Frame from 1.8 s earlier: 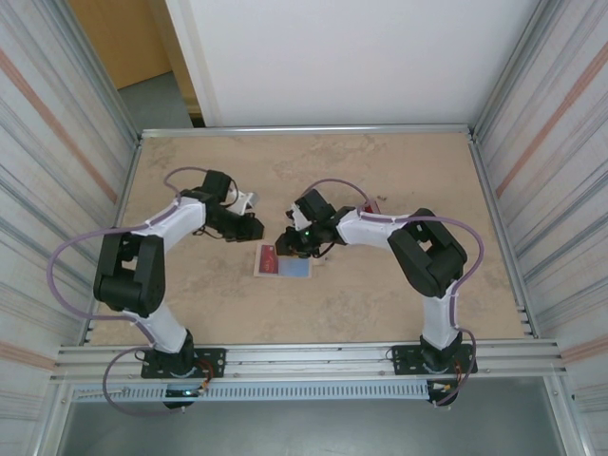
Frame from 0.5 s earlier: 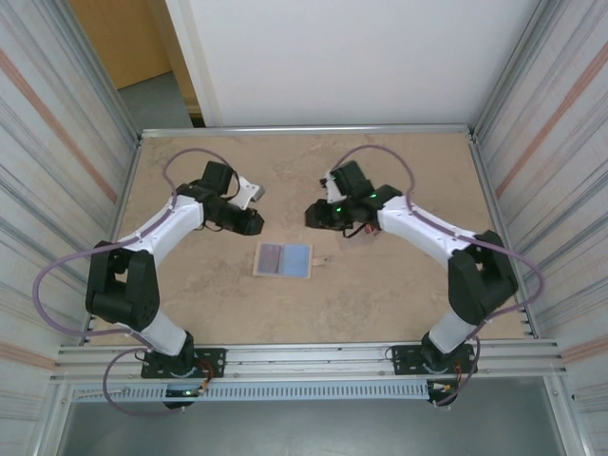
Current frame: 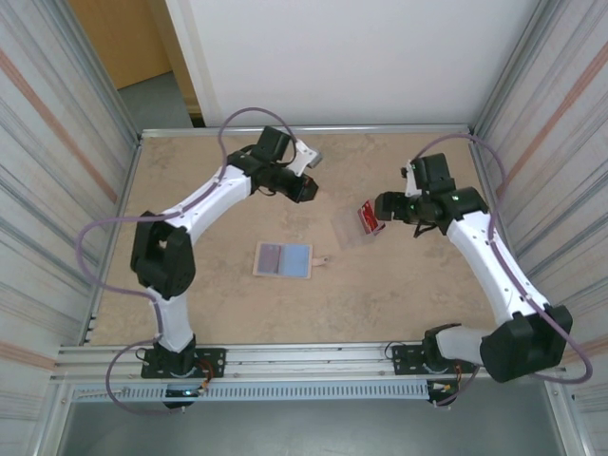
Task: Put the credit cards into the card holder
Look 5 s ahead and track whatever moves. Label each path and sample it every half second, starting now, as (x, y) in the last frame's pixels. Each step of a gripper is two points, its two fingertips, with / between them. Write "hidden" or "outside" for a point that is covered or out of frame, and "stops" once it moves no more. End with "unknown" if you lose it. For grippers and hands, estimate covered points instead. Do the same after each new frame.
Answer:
robot's left gripper: (317, 193)/(318, 194) (351, 216)/(351, 216) (350, 225)/(350, 225) stops
robot's right gripper: (381, 209)/(409, 211) (384, 222)/(410, 223) (374, 209)/(395, 210) (370, 212)/(389, 212) stops

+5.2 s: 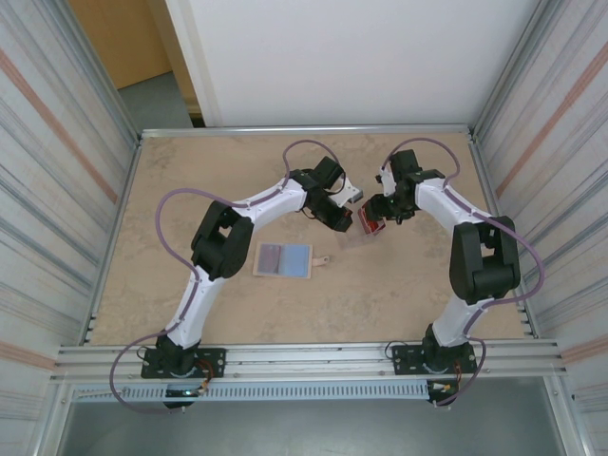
red credit card: (370, 217) (370, 217) (372, 216) (372, 216) (373, 215) (373, 214) (373, 205) (374, 188) (368, 185) (330, 215) (302, 245)
robot's left gripper: (348, 229)/(349, 229) (348, 229)/(349, 229) (348, 229)/(349, 229) (348, 229)/(348, 229) (348, 229)/(348, 229) (348, 229)/(348, 229) (346, 229)/(347, 229) (319, 194)/(327, 198) (289, 194)/(302, 200) (249, 214)/(260, 220) (248, 242)/(248, 242)
robot's right gripper: (370, 216)/(387, 214) (372, 219)/(388, 218) (374, 218)/(387, 216) (376, 217)/(385, 215) (377, 216)/(384, 215) (379, 213)/(380, 213) (380, 206)/(380, 206) (378, 190)/(378, 190) (377, 184)/(377, 184) (331, 219)/(331, 219) (299, 250)/(299, 250)

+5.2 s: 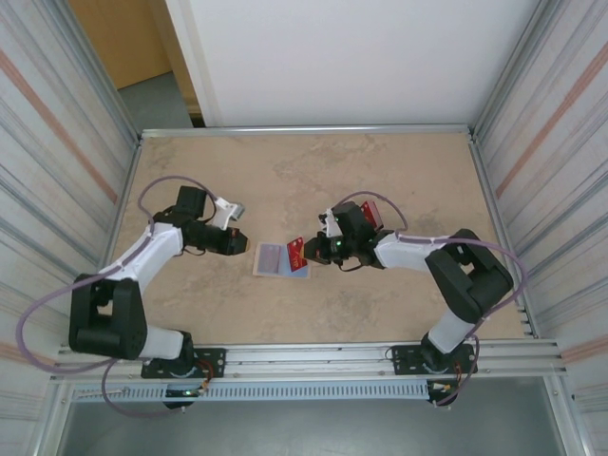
red credit card: (297, 254) (294, 257) (292, 263) (290, 265) (290, 266) (289, 266) (289, 267) (289, 266) (288, 268) (287, 265) (285, 275)
robot's left gripper: (250, 246)/(250, 246) (261, 255)/(261, 255) (259, 257)/(259, 257) (259, 256)/(259, 256) (267, 253)/(267, 253) (261, 257)/(262, 257) stops
robot's right gripper: (301, 254)/(301, 254) (296, 256)/(296, 256) (297, 263)/(297, 263) (294, 266)/(294, 266) (294, 266)/(294, 266) (294, 266)/(294, 266) (294, 268)/(294, 268) (293, 265)/(293, 266) (291, 267)/(292, 267) (292, 265)/(292, 265) (290, 274)/(290, 274)

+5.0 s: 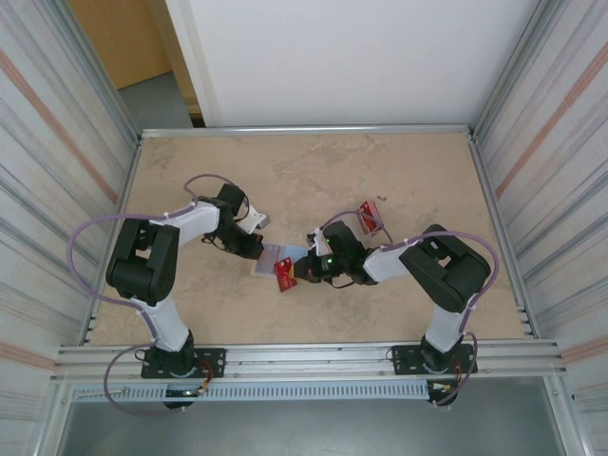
red credit card: (285, 275) (284, 275) (285, 270) (285, 264) (283, 259) (281, 256) (280, 257) (279, 257) stops
robot's right gripper: (290, 274)/(290, 274) (290, 274)/(290, 274) (291, 270)/(291, 270) (290, 264)/(290, 264) (289, 259)/(289, 259) (285, 258)/(285, 258) (285, 258)/(285, 258) (284, 258)/(285, 259) (282, 259)/(283, 260) stops

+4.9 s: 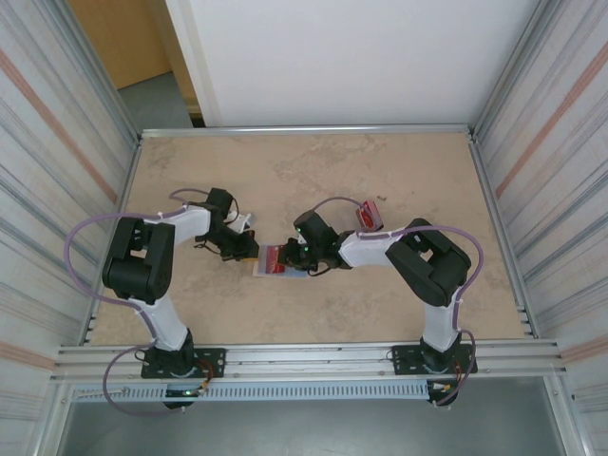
robot's left gripper: (259, 258)/(260, 258) (261, 258)/(261, 258) (261, 259)/(262, 259) (261, 259)/(261, 259) (261, 259)/(261, 259) (250, 232)/(252, 232) (278, 206)/(279, 206) (331, 198)/(331, 199) (349, 220)/(349, 221) (348, 226)/(348, 226) (346, 232)/(346, 232)
robot's right gripper: (279, 260)/(283, 262) (275, 259)/(280, 260) (275, 258)/(282, 259) (275, 260)/(283, 260) (275, 258)/(284, 258) (304, 233)/(321, 232) (347, 215)/(373, 214) (376, 211)/(401, 212) (374, 211)/(395, 212) (371, 214)/(390, 215) (369, 216)/(389, 217)

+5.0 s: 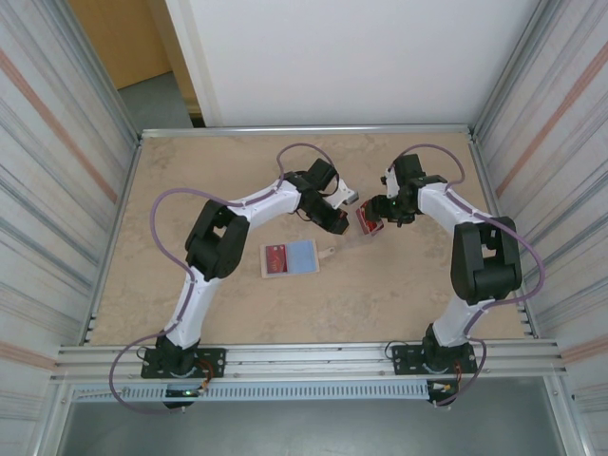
red credit card: (368, 218) (368, 218) (370, 217) (371, 216) (372, 214) (372, 211) (373, 208) (373, 202) (356, 208) (313, 244) (299, 252)
robot's left gripper: (346, 232)/(346, 232) (346, 232)/(346, 232) (345, 232)/(346, 232) (345, 232)/(346, 232) (345, 232)/(346, 232) (345, 232)/(346, 232) (345, 232)/(346, 232) (340, 230)/(341, 231) (311, 234)/(313, 237) (272, 249)/(272, 249) (267, 261)/(267, 261)
robot's right gripper: (369, 216)/(389, 217) (370, 216)/(389, 216) (371, 214)/(390, 215) (372, 214)/(385, 215) (374, 213)/(384, 213) (376, 212)/(379, 212) (375, 213)/(375, 213) (376, 200)/(376, 200) (359, 208)/(359, 208) (317, 242)/(317, 242) (303, 249)/(303, 249)

